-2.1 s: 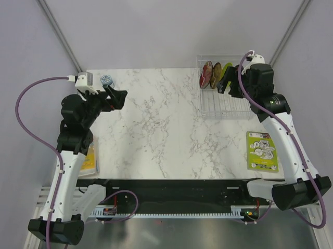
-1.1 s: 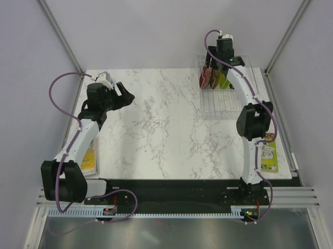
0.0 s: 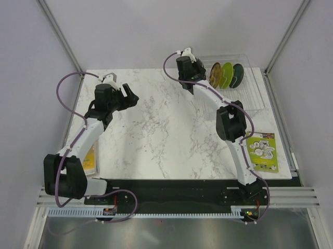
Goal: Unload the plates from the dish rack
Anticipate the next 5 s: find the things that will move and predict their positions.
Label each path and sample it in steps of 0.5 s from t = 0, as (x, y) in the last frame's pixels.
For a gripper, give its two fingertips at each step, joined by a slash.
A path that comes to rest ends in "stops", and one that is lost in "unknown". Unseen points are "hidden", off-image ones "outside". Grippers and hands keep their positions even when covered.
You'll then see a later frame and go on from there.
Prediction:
red floral plate: (200, 71) (211, 64) (201, 81) (183, 106) (166, 108) (160, 110) (154, 119) (149, 125) stops
robot's left gripper: (124, 101)/(137, 97) (120, 101)/(134, 97) (124, 107)/(137, 103) (135, 110)/(145, 106) (143, 111)/(151, 108) (151, 108)/(151, 108) (140, 117)/(140, 117) (140, 124)/(140, 124) (139, 123)/(142, 122) (131, 124)/(140, 120) (124, 119)/(134, 114)
robot's right gripper: (205, 69)/(205, 69) (224, 59)/(225, 59) (209, 85)/(210, 85) (191, 105)/(192, 105) (174, 107)/(174, 107) (167, 110)/(169, 110) (186, 91)/(199, 93) (202, 92)/(217, 94) (209, 94)/(225, 96) (213, 83)/(230, 85) (215, 71)/(226, 71)

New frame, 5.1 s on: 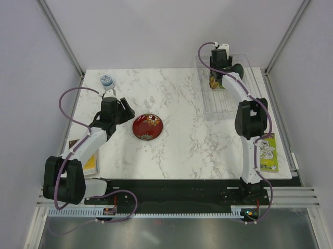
yellow patterned plate: (215, 76) (214, 77) (215, 77) (215, 77) hidden (179, 101) (165, 110) (158, 115) (148, 122) (147, 126) (148, 127)
robot's left gripper: (123, 116)/(133, 112) (123, 112)/(133, 108) (124, 113)/(134, 109) (124, 114)/(134, 110) (126, 113)/(137, 109) (141, 109)/(149, 106) (150, 109)/(152, 108) (145, 112)/(145, 112) (137, 121)/(137, 121) (131, 127)/(140, 122) (123, 124)/(134, 118)
robot's right gripper: (217, 72)/(228, 72) (221, 74)/(223, 74) (221, 73)/(222, 73) (223, 69)/(224, 69) (214, 64)/(215, 64) (187, 104)/(187, 103) (170, 110)/(170, 110) (170, 109)/(183, 110) (188, 106)/(201, 107) (195, 101)/(210, 103) (218, 71)/(234, 74)

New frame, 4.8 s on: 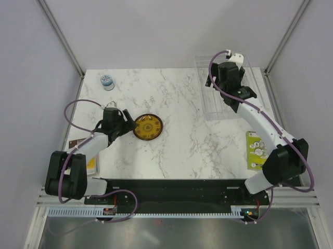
lime green plate: hidden (226, 75) (225, 76) (227, 75) hidden (169, 113) (152, 120) (152, 122) (148, 126) stops
robot's left gripper: (124, 130)/(136, 124) (124, 115)/(136, 109) (125, 115)/(137, 110) (126, 116)/(138, 111) (128, 116)/(140, 112) (140, 113)/(150, 110) (144, 118)/(149, 117) (142, 119)/(142, 119) (139, 123)/(140, 122) (132, 126)/(143, 121) (123, 122)/(136, 116)
robot's right gripper: (211, 79)/(229, 82) (223, 72)/(237, 74) (233, 72)/(234, 72) (235, 70)/(235, 70) (219, 69)/(219, 69) (179, 112)/(179, 112) (163, 117)/(163, 117) (167, 113)/(180, 114) (187, 109)/(202, 110) (207, 93)/(223, 96) (236, 68)/(251, 73)

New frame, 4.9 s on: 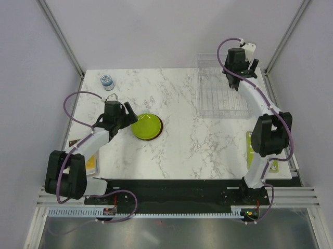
dark teal plate: (236, 76) (235, 77) (236, 76) hidden hidden (170, 112) (159, 116) (158, 117) (151, 125) (146, 126) (146, 126)
robot's left gripper: (124, 123)/(136, 117) (123, 118)/(136, 112) (125, 118)/(137, 113) (125, 116)/(137, 111) (129, 115)/(141, 110) (141, 117)/(150, 114) (146, 118)/(154, 115) (149, 116)/(149, 116) (140, 122)/(140, 122) (137, 124)/(137, 124) (134, 125)/(141, 120)
robot's right gripper: (232, 69)/(248, 74) (239, 74)/(246, 75) (241, 74)/(242, 74) (244, 60)/(245, 60) (225, 71)/(227, 72) (185, 109)/(186, 109) (166, 116)/(167, 116) (164, 117)/(167, 118) (177, 109)/(188, 112) (182, 119)/(193, 122) (182, 123)/(194, 126)

